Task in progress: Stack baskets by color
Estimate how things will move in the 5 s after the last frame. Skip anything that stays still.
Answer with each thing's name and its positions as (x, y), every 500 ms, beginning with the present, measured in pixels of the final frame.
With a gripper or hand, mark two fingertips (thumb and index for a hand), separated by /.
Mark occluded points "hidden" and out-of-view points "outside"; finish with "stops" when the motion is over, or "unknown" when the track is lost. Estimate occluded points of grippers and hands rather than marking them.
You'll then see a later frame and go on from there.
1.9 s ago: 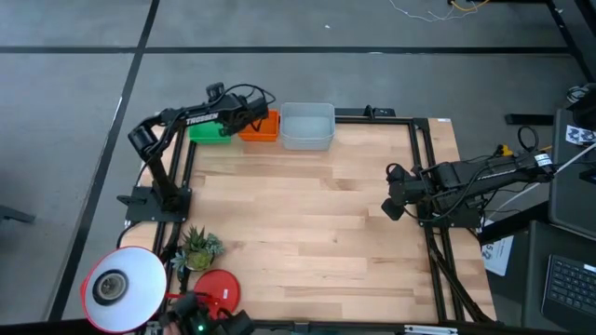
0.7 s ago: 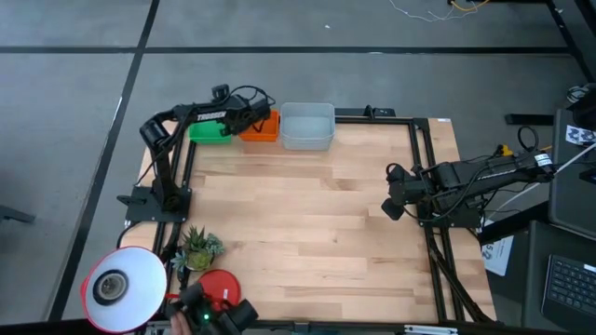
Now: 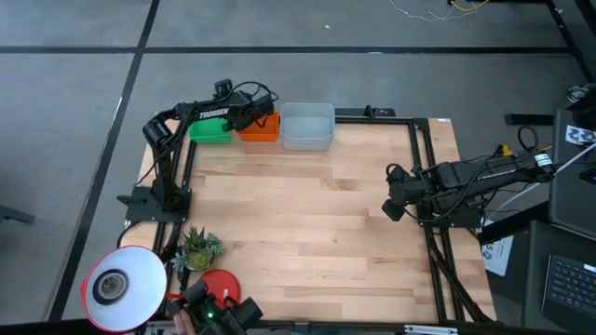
human hand: (175, 316)/(183, 310) (174, 310)/(183, 303) (176, 307)/(185, 300) (175, 308)/(183, 300) (172, 310)/(180, 304) (168, 311)/(175, 306) (164, 308)/(172, 302) (165, 312)/(173, 306) (167, 307)/(175, 301) (168, 301)/(176, 296) (168, 308)/(175, 302)
robot's left gripper: (214, 94)/(215, 100) (212, 100)/(213, 105) (216, 98)/(216, 104) (216, 102)/(217, 107) (212, 99)/(212, 105) (212, 108)/(213, 114) (209, 109)/(210, 115) (212, 112)/(213, 112) stops

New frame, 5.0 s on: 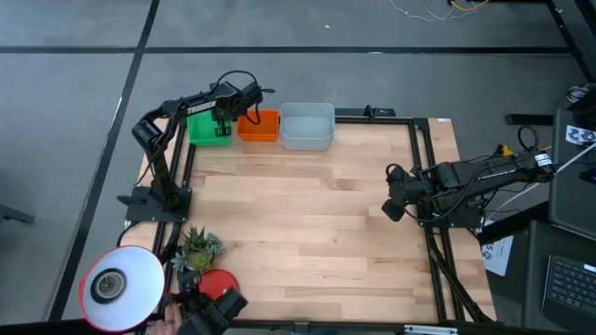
human hand: (168, 308)/(175, 302) (155, 318)/(164, 313) (157, 317)/(166, 312) (161, 314)/(171, 308) (164, 309)/(173, 304) (163, 312)/(172, 307) (165, 320)/(174, 315) (171, 331)/(181, 326) outside (161, 332)/(170, 327) outside
robot's left gripper: (213, 110)/(213, 110) (207, 104)/(207, 104) (210, 109)/(210, 109) (210, 111)/(210, 111) (210, 115)/(210, 119) (209, 106)/(210, 112) (210, 113)/(210, 119) (220, 138)/(221, 144) (216, 151)/(216, 156) (208, 138)/(208, 144) (210, 131)/(211, 136)

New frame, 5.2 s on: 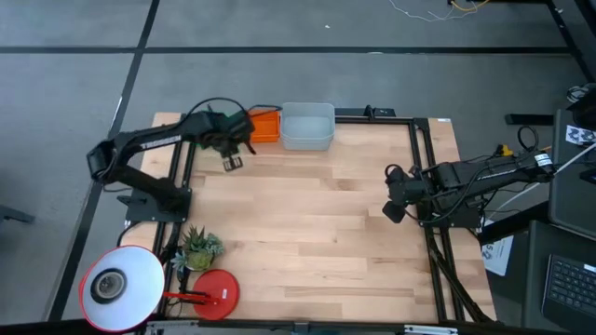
robot's left gripper: (228, 140)/(230, 146) (243, 150)/(245, 156) (243, 164)/(245, 170) (238, 171)/(238, 177) stops
robot's right gripper: (390, 198)/(391, 196) (385, 201)/(386, 199) (378, 202)/(379, 199) (377, 186)/(377, 183) (379, 196)/(378, 193) (382, 191)/(382, 188) (379, 209)/(378, 206) stops

